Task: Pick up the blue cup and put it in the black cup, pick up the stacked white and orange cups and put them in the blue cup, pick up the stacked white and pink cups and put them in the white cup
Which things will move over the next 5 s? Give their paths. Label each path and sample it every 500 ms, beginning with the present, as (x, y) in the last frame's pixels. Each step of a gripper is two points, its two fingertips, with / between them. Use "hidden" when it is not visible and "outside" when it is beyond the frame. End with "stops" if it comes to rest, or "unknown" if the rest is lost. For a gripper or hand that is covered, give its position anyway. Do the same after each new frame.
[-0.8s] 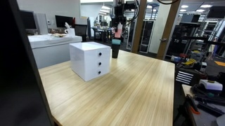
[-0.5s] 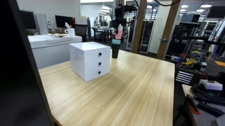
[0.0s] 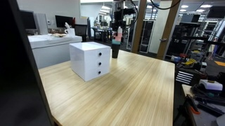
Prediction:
stacked white and orange cups: (118, 37) (117, 36) (117, 38) (117, 40) (116, 41) (116, 40) (117, 37) stops
gripper: (122, 34)/(117, 36) (121, 34)/(116, 35) (121, 36)/(115, 38) (120, 38)/(115, 39) (121, 38)/(114, 41) (121, 38)/(114, 40) (118, 30)/(111, 32) (115, 27)/(108, 29) (113, 38)/(107, 41) (113, 41)/(108, 44) (113, 41)/(108, 44)

